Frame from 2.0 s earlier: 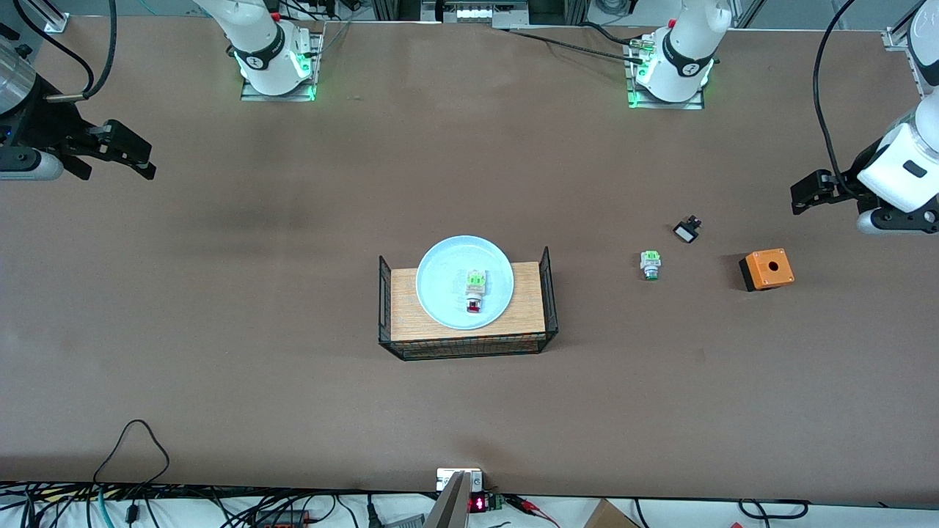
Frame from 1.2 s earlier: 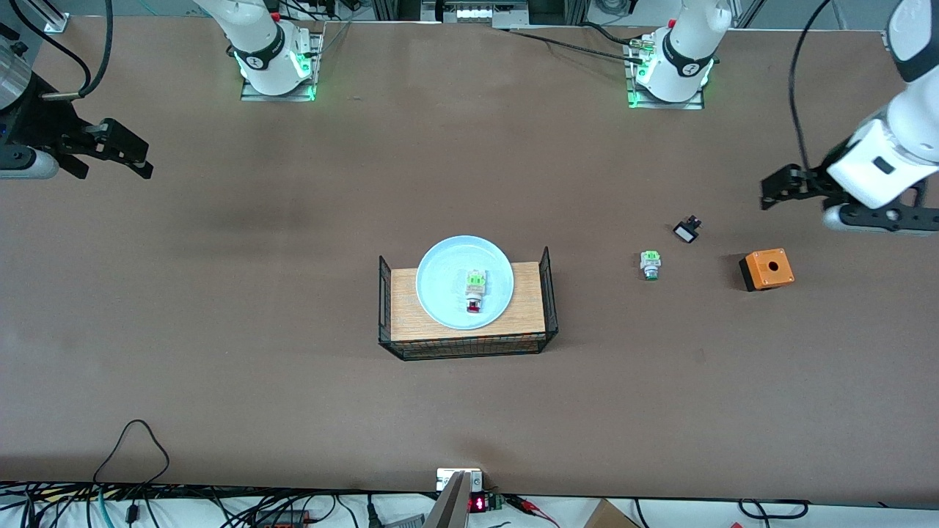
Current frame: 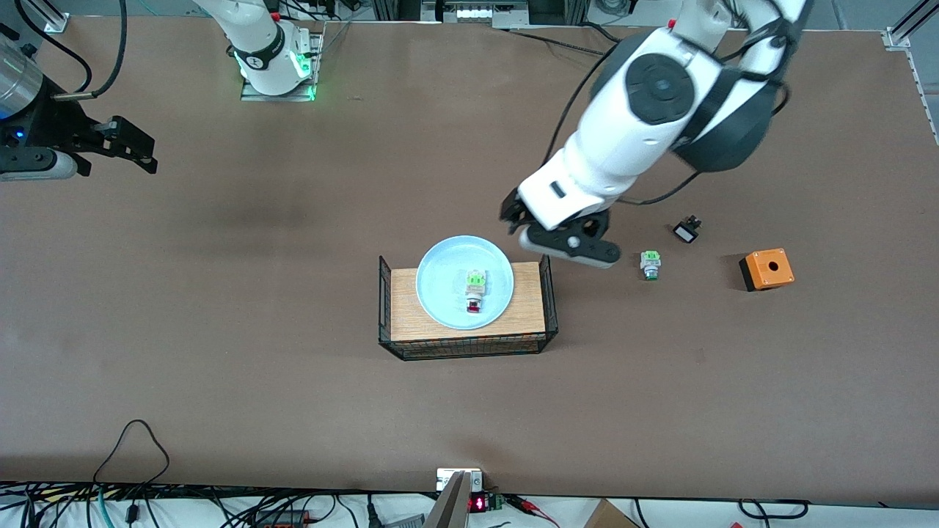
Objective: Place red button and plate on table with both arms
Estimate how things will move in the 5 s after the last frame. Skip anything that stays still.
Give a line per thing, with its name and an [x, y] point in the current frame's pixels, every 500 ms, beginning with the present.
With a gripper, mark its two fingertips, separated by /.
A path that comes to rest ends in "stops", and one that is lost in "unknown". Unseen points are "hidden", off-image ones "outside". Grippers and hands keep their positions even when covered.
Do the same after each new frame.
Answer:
red push button with white-green body: [475, 290] [475, 290] [475, 290] [475, 290] [512, 284] [571, 273] hidden [718, 299] [707, 296] stops
light blue plate: [465, 282] [465, 282] [465, 282] [465, 282] [465, 282] [465, 282] [465, 282] [465, 282] [465, 282] [463, 287] [445, 277]
robot's left gripper: [514, 228]/[565, 241] [460, 268]/[509, 270] [452, 289]/[498, 292] [455, 284]/[485, 286] [480, 280]/[501, 280] [599, 259]/[623, 255] [675, 279]/[698, 281] [716, 288]/[735, 292] [696, 290]/[713, 295] [702, 284]/[742, 294] [748, 238]/[804, 247]
robot's right gripper: [92, 171]/[152, 169] [106, 182]/[164, 180] [125, 185]/[181, 181] [161, 185]/[217, 172] [187, 185]/[243, 167] [261, 172]/[312, 144] [353, 174]/[391, 137] [423, 218]/[448, 183] [446, 256]/[465, 223] [458, 263]/[467, 245] [472, 249]/[472, 248]

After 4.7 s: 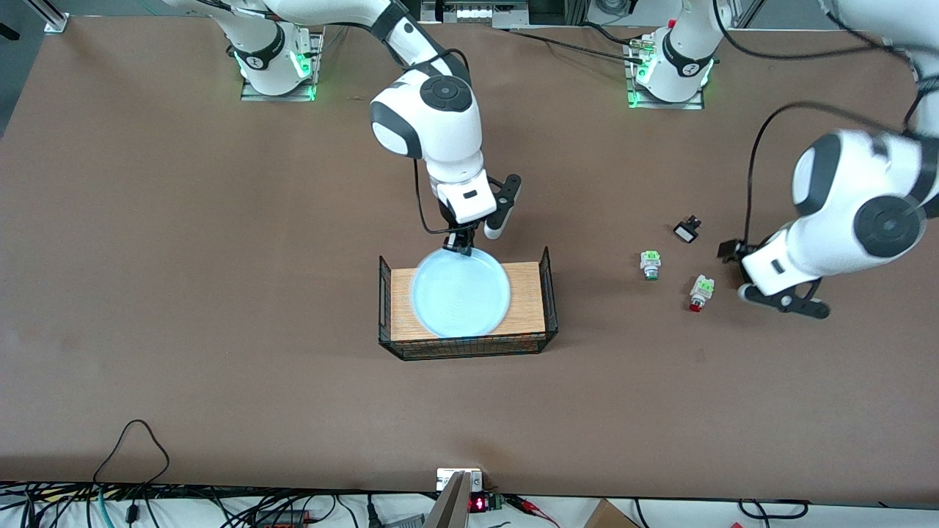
light blue plate: [461, 293] [430, 261] [399, 229] [287, 229] [231, 239] [246, 244] [263, 250] [271, 252] stops
robot's left gripper: [725, 261]/[772, 272] [770, 218]/[831, 223] [784, 207]/[844, 210] [785, 206]/[845, 209] [781, 206]/[840, 210] [778, 202]/[837, 206] [778, 192]/[837, 194] [789, 180]/[850, 183] stops
robot's right gripper: [465, 255]/[468, 250] [474, 243]/[475, 242] [445, 189]/[445, 189] [334, 203]/[335, 203] [281, 229]/[282, 229] [284, 245]/[285, 245] [301, 249]/[302, 249] [307, 253]/[308, 253] [297, 255]/[317, 256] [265, 253]/[308, 257] [219, 240]/[268, 241]

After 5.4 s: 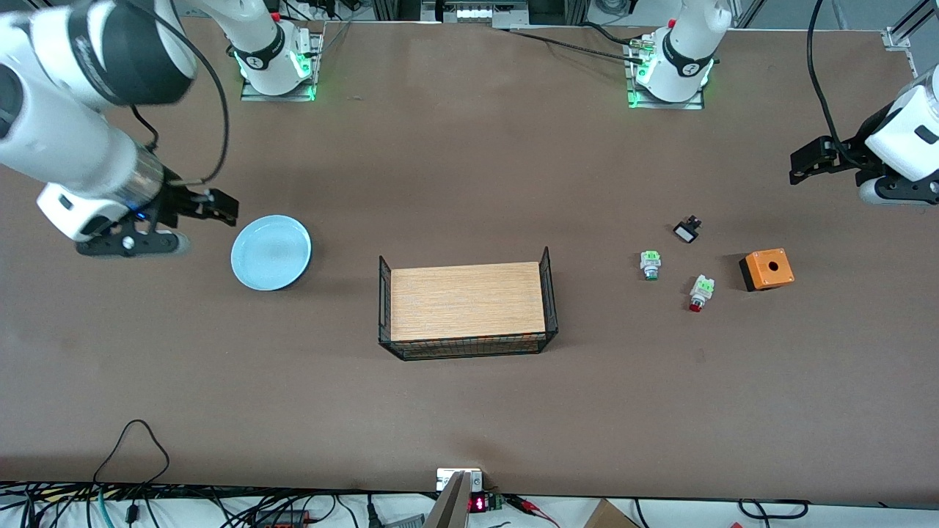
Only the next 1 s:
robot's right gripper: [176, 221]/[230, 220] [120, 186]/[176, 187] [107, 176]/[163, 180]

